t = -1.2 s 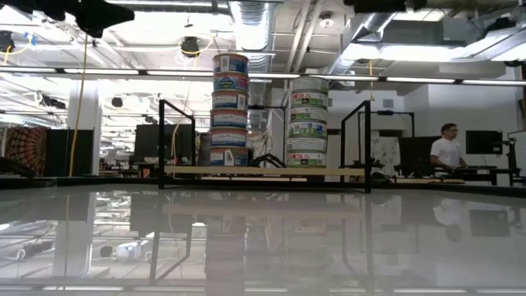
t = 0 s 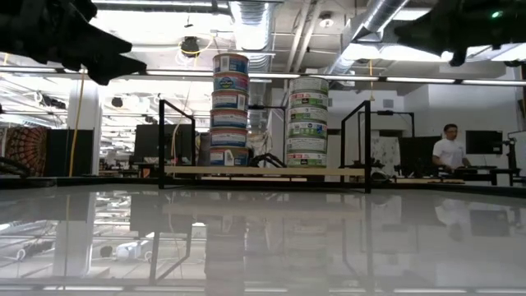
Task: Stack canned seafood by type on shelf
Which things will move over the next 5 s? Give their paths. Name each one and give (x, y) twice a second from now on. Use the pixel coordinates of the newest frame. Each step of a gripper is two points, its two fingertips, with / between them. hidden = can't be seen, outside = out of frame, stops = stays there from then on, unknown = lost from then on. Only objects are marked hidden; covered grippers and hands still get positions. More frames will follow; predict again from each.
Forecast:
robot's left gripper: (147, 68)/(135, 52) (140, 70)/(128, 53) (139, 60)/(126, 44) (132, 91)/(118, 78) (136, 87)/(127, 79) (134, 96)/(125, 91) (129, 109)/(119, 107) stops
robot's right gripper: (392, 31)/(397, 39) (404, 34)/(407, 40) (400, 34)/(400, 39) (398, 56)/(397, 61) (398, 95)/(397, 99) (398, 101)/(398, 104) stops

